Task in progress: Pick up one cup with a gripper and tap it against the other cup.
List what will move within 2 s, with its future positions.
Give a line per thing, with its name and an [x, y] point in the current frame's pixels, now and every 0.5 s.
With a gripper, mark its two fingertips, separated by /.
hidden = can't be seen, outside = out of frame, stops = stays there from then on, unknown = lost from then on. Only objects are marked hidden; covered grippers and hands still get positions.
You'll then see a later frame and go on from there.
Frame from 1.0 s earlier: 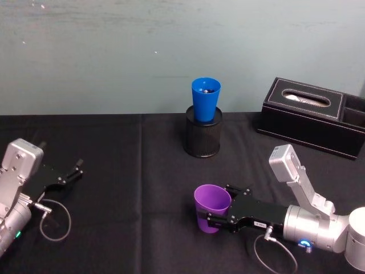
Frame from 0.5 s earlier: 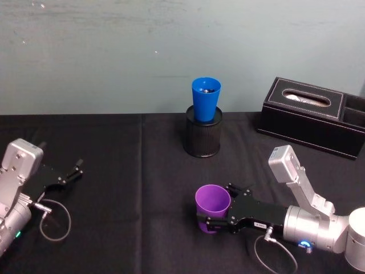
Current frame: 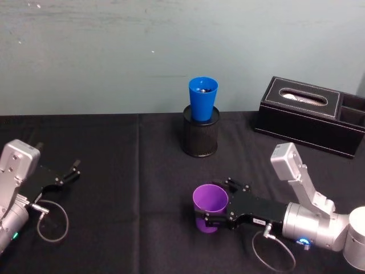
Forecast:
robot's right gripper: [199, 208]/[216, 180] [216, 167]/[239, 147] [252, 157]/[283, 146] [249, 160]/[281, 149] [250, 159]/[281, 148]

